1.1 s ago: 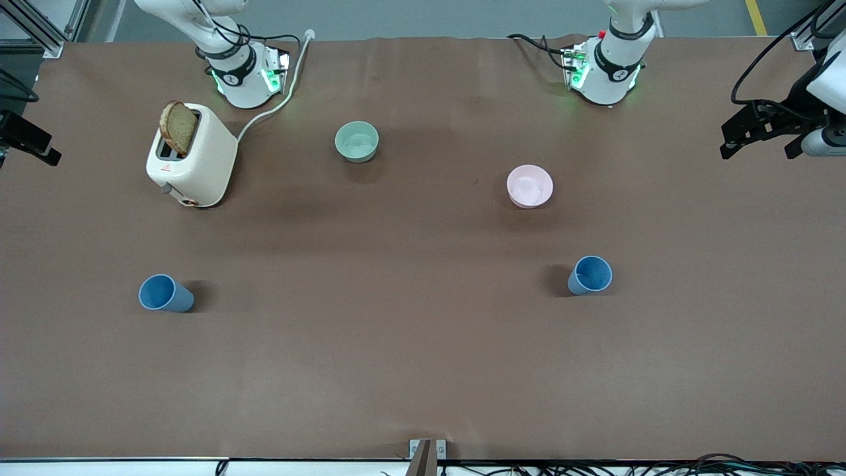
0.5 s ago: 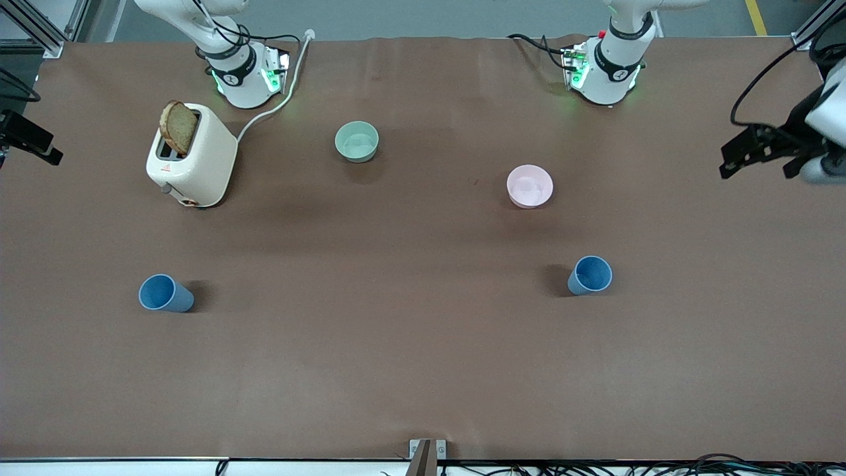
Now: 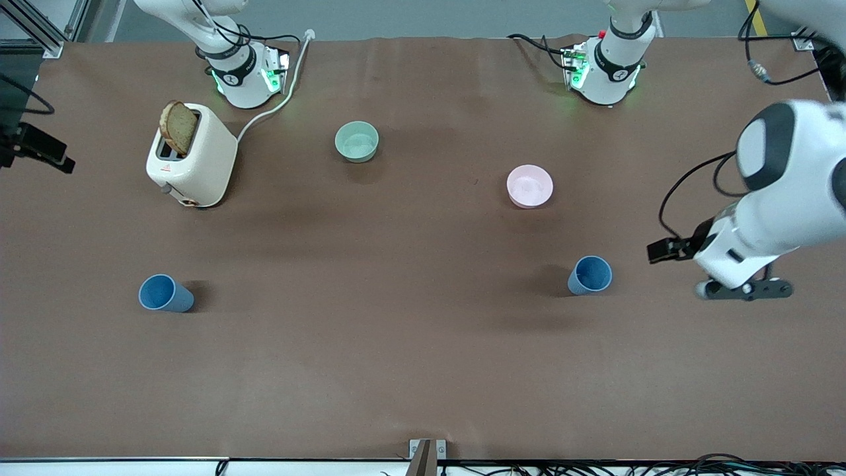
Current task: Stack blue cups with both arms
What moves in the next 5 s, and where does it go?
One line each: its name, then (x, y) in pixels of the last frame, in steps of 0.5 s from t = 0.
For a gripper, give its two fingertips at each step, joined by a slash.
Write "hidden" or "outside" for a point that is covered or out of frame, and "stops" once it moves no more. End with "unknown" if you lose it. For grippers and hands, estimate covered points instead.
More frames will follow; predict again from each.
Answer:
blue cup: (165, 294) (165, 294) (165, 294) (165, 294) (165, 294) (147, 296) (158, 288) (222, 272) (333, 239) (393, 226) (420, 228)
blue cup: (590, 275) (590, 275) (590, 275) (586, 277) (554, 276) (468, 244) (430, 234) (427, 243) stops
robot's left gripper: (653, 260)/(699, 259) (612, 276)/(652, 275) (595, 280)/(619, 279) (598, 277)/(600, 277) (572, 278)/(574, 277) (474, 233)/(475, 233) (433, 236)/(436, 235) (429, 253)/(454, 241) (556, 250)/(601, 231) (675, 202)/(728, 186) (750, 171)/(814, 166)
robot's right gripper: (15, 164)/(71, 169) (59, 267)/(106, 266) (103, 296)/(144, 294) (123, 297)/(160, 294) (142, 297)/(153, 296) (135, 298)/(137, 298) (108, 290)/(111, 290) (203, 273)/(205, 273) (310, 240)/(313, 240) (389, 214)/(392, 214) (406, 226)/(408, 226)

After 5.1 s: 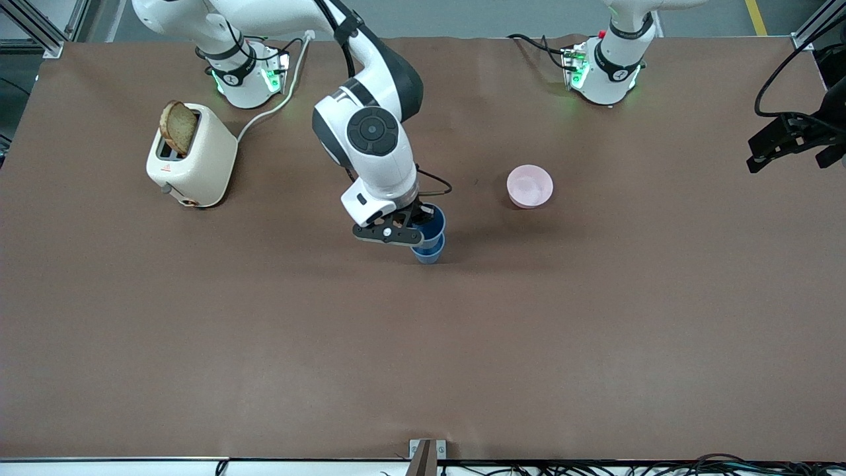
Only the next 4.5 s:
robot's left gripper: (752, 168)/(816, 163) (742, 159)/(805, 156) (729, 151)/(791, 150) (726, 145)/(788, 145) (725, 143)/(786, 142) (726, 143)/(786, 142) (727, 142)/(788, 142) (727, 142)/(788, 142) (726, 142)/(788, 143) (713, 142)/(774, 144)
robot's right gripper: (407, 224)/(409, 225) (413, 226)/(415, 227) (412, 228)/(414, 228) (410, 229)/(412, 229) (411, 228)/(413, 228) (410, 229)/(414, 229) (399, 235)/(414, 237) (286, 242)/(329, 257) (127, 230)/(170, 252) outside/(55, 190)

